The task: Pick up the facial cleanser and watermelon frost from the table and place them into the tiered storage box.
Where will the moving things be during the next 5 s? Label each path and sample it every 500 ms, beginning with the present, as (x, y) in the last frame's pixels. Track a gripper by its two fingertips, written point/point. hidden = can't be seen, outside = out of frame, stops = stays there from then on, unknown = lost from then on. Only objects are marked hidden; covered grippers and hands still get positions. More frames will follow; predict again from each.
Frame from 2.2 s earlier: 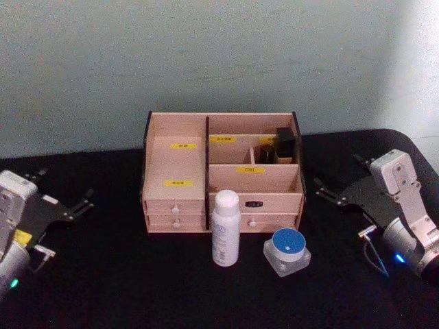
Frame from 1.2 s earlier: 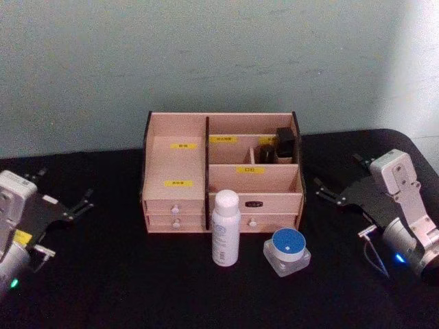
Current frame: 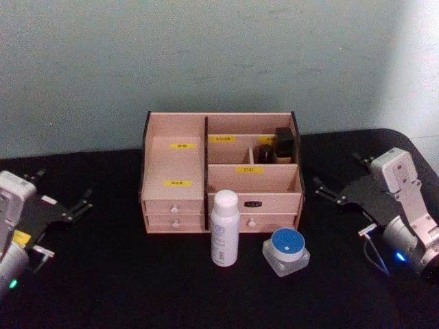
robot's right gripper: (318, 180)/(354, 156) (321, 177)/(358, 152) (289, 210)/(321, 176) (255, 247)/(280, 209) (235, 247)/(261, 211) (219, 240)/(244, 206) (211, 234)/(236, 203) (209, 235)/(235, 204) (211, 233)/(233, 205) (214, 228)/(230, 209) (214, 227)/(230, 209)

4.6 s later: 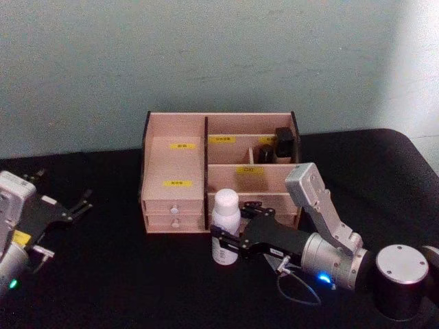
white cleanser bottle: (226, 227) (227, 221) (228, 208) (235, 141) (239, 122) (239, 126) (239, 132) (237, 144) stops
robot's right gripper: (214, 227)/(230, 209) (214, 227)/(229, 209) (218, 205)/(233, 186) (224, 136)/(243, 121) (228, 119)/(248, 106) (229, 119)/(249, 107) (228, 132)/(247, 120) (227, 146)/(245, 133) (228, 147)/(246, 134) (226, 148)/(248, 133) (222, 152)/(252, 131)

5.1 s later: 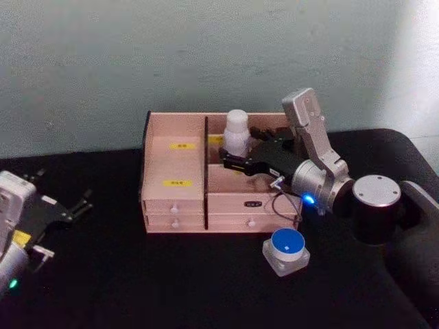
robot's right gripper: (222, 150)/(253, 129) (234, 144)/(265, 121) (262, 181)/(291, 150) (278, 230)/(304, 197) (279, 251)/(304, 218) (279, 252)/(303, 222) (277, 256)/(301, 227) (276, 257)/(300, 229) stops

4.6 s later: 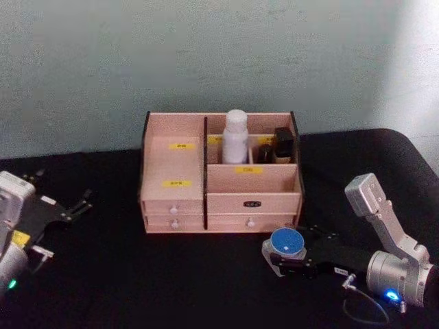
clear jar with blue lid: (286, 252) (285, 252) (285, 251) (284, 251) (284, 250) (279, 247) (268, 240) (242, 218) (212, 190) (190, 166) (181, 156)
robot's right gripper: (274, 257)/(299, 230) (274, 257)/(299, 230) (275, 255)/(297, 232) (277, 252)/(295, 233) (277, 253)/(295, 233) (276, 253)/(293, 233) (266, 247)/(282, 224) (234, 225)/(249, 200) (200, 189)/(218, 165) (178, 164)/(197, 143) (168, 153)/(188, 135)

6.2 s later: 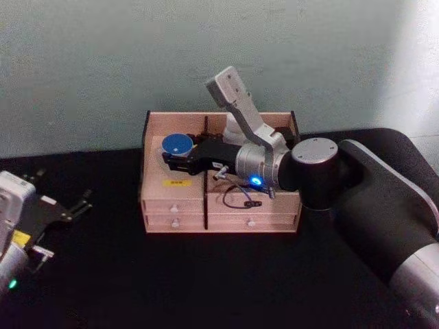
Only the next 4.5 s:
robot's right gripper: (167, 155)/(188, 138) (164, 159)/(192, 135) (170, 153)/(198, 126) (204, 187)/(228, 154) (282, 175)/(315, 148) (355, 147)/(399, 134) (343, 178)/(384, 164) stops

